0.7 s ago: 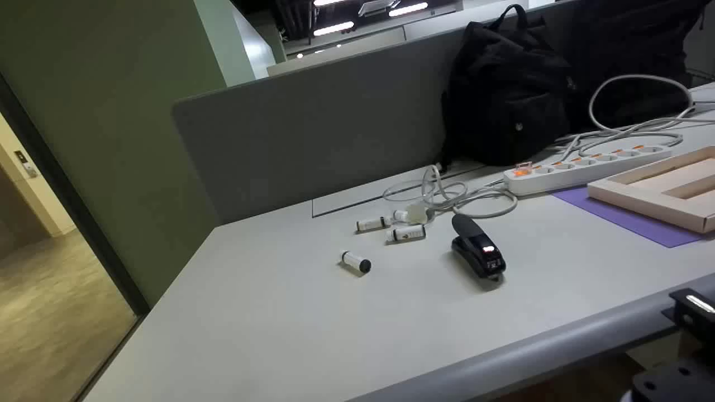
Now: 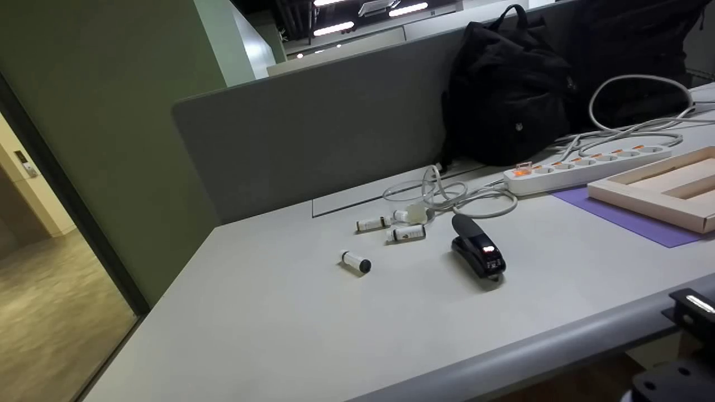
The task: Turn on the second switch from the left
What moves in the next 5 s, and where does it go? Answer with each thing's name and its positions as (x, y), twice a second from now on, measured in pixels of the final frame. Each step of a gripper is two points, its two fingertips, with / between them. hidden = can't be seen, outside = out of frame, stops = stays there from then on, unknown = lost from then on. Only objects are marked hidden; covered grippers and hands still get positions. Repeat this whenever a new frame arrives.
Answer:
robot gripper: outside outside outside (537, 23)/(498, 9) (529, 29)/(510, 22) (529, 64)/(526, 63) (540, 108)/(538, 106) (549, 138)/(547, 137) (551, 154)/(549, 153) (550, 163)/(547, 162) (546, 166)/(543, 165)

